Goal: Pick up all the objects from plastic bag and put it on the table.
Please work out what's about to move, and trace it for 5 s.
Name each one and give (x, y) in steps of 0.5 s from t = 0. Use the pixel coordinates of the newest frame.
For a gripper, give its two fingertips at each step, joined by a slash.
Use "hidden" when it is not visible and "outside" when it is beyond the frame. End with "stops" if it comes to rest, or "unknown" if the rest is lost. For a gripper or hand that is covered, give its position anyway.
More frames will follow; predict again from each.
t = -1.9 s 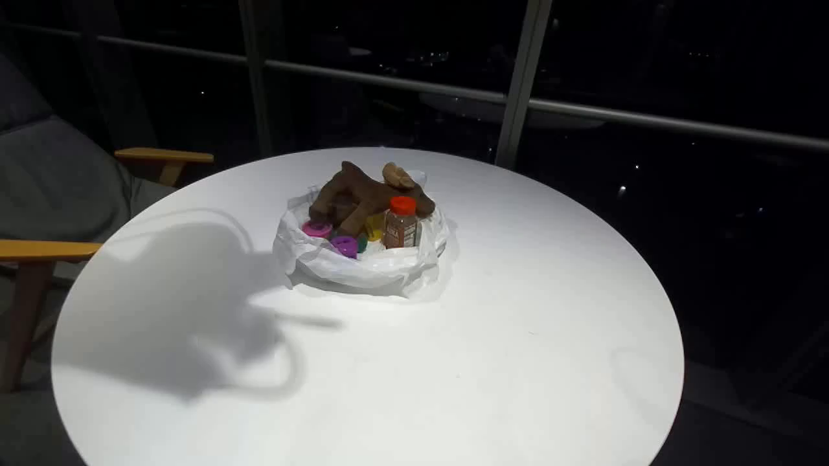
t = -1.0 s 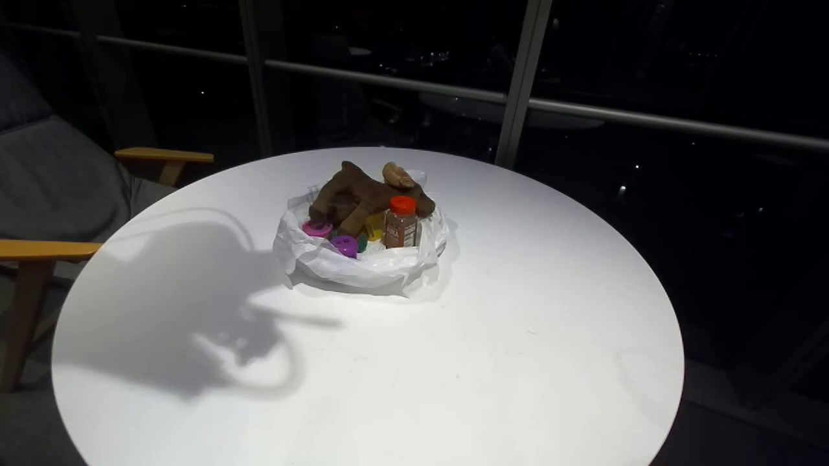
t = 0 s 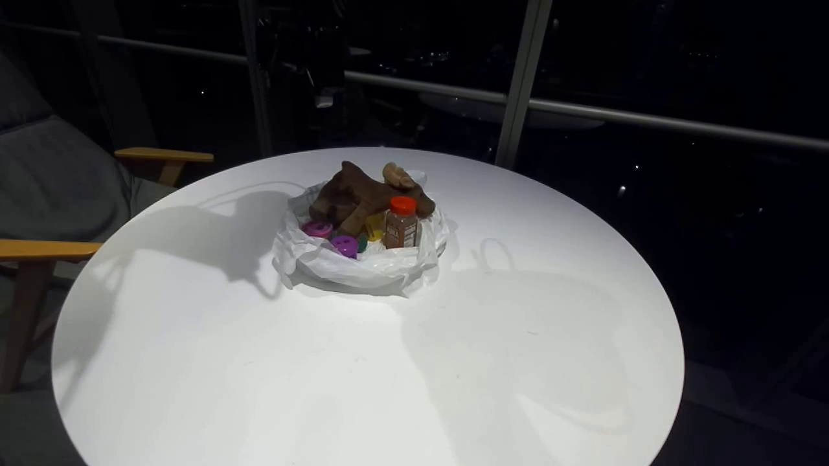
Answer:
brown plush moose: (369, 198) (369, 198) (369, 198) (372, 200) (387, 176) (429, 113) (480, 182) (476, 293) (490, 296) (462, 300) (462, 300)
gripper: (321, 126)/(284, 111) (336, 174)/(313, 157) (360, 182)/(338, 167) (366, 192)/(353, 185) (378, 160)/(373, 159) (415, 89)/(408, 89) (475, 164)/(464, 165) (459, 274)/(449, 272) (490, 273)/(469, 270) (441, 172)/(396, 171) (382, 182)/(341, 170)

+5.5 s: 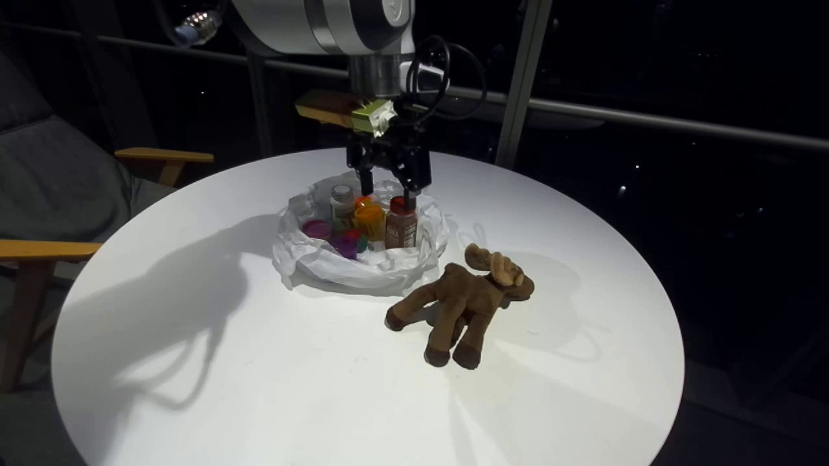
spice jar with red lid: (402, 225) (402, 225) (403, 227) (389, 223) (375, 220) (360, 233) (340, 309) (330, 349) stops
gripper: (410, 210)/(370, 196) (420, 216)/(381, 201) (418, 219)/(396, 210) (428, 184)/(406, 177) (423, 138)/(393, 133) (376, 221)/(344, 210) (337, 332)/(306, 318) (355, 327)/(319, 310) (380, 279)/(323, 256) (340, 181)/(286, 173) (316, 203)/(268, 202)

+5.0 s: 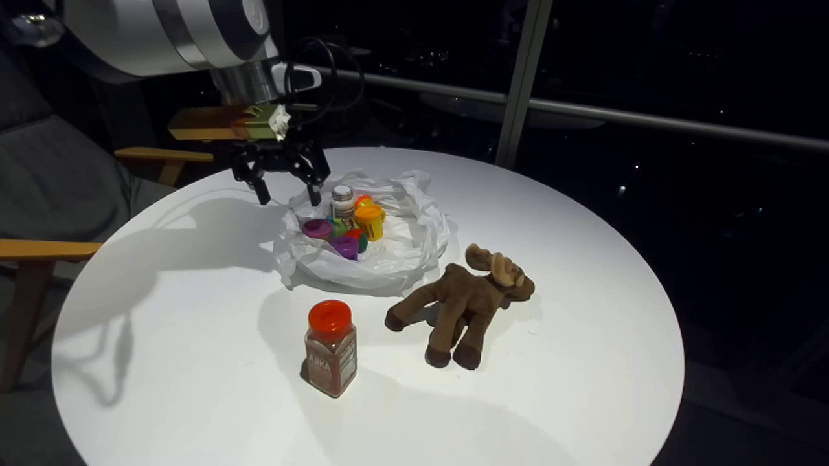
white pill bottle: (342, 205) (342, 205) (342, 205) (342, 205) (342, 205) (342, 205) (342, 205) (342, 205) (351, 192) (357, 161) (331, 179)
gripper: (316, 203)/(268, 202) (358, 169)/(316, 169) (383, 180)/(342, 179) (385, 184)/(343, 181) (367, 183)/(325, 179) (357, 188)/(314, 183) (357, 197)/(314, 192) (354, 198)/(329, 195) (359, 189)/(339, 187) (375, 140)/(353, 139) (349, 135)/(322, 134)

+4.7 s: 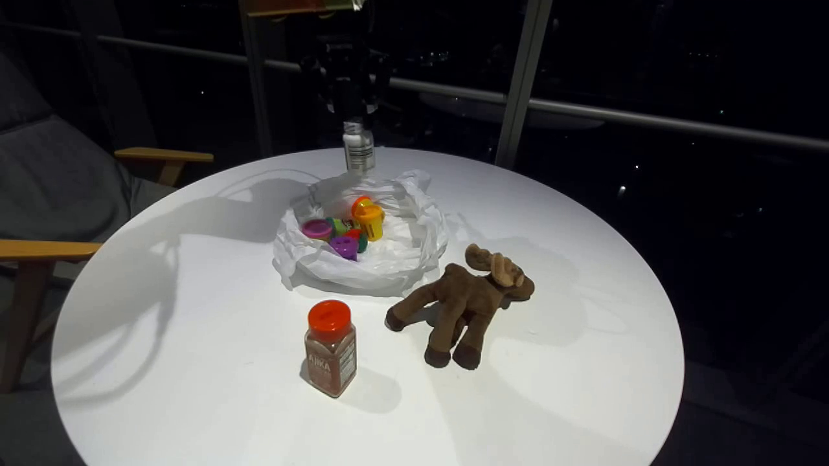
white pill bottle: (359, 146) (317, 196) (316, 245) (326, 285) (351, 302) stops
gripper: (370, 128)/(347, 127) (333, 167)/(304, 164) (309, 243)/(281, 238) (338, 279)/(311, 273) (364, 289)/(336, 279) (388, 244)/(338, 226) (362, 202)/(315, 191) (356, 221)/(313, 212) (380, 216)/(340, 209) (388, 219)/(358, 215) (396, 204)/(374, 202)

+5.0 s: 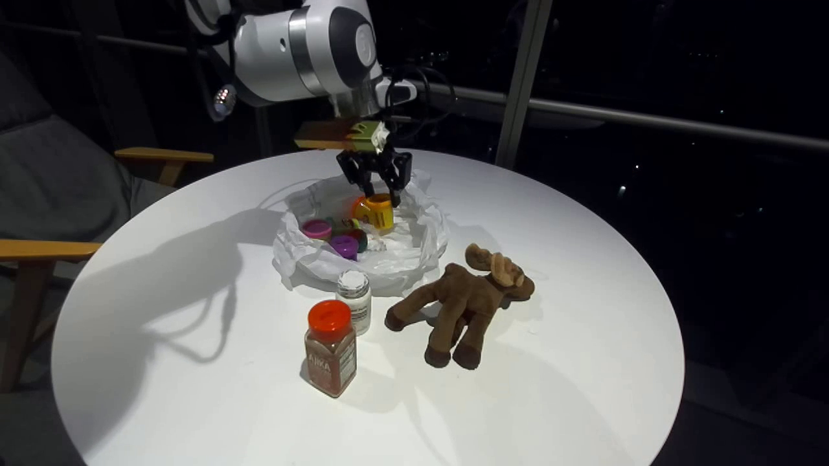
yellow dough tub with light orange lid: (380, 212) (341, 148) (209, 170) (163, 216) (187, 235) (211, 240) (217, 243) stops
gripper: (396, 204)/(374, 202) (362, 138)/(337, 137) (226, 164)/(197, 161) (177, 207)/(149, 201) (208, 231)/(183, 225) (240, 225)/(208, 218) (267, 197)/(226, 188) (299, 188)/(257, 188) (354, 182)/(309, 187) (383, 186)/(334, 189) (382, 210)/(331, 212)

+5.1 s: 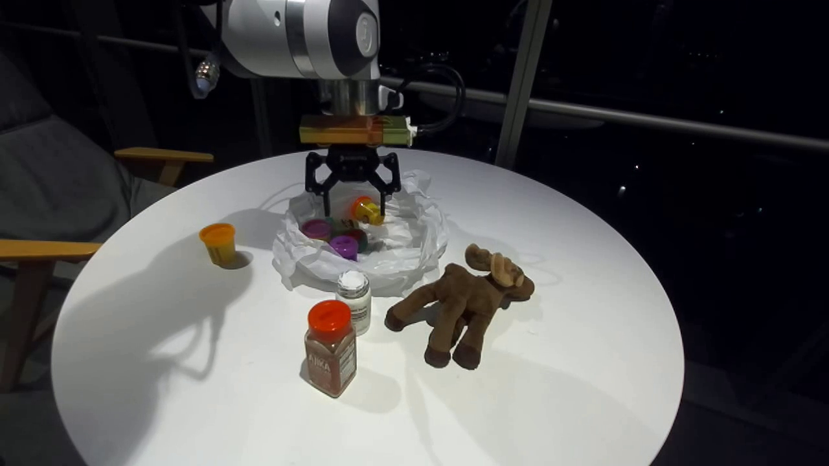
red toy strawberry with green top: (355, 241) (355, 241) (355, 241) (356, 242) (358, 245) (359, 246) (359, 246) (359, 248) (362, 246) (375, 211) (385, 162)
gripper: (381, 214)/(331, 215) (379, 227)/(330, 222) (387, 234)/(341, 227) (378, 249)/(345, 243) (374, 236)/(367, 234) (391, 219)/(373, 217) (384, 237)/(341, 232) (382, 248)/(343, 243) (375, 253)/(351, 250) (399, 214)/(374, 212) (388, 157)/(360, 156)

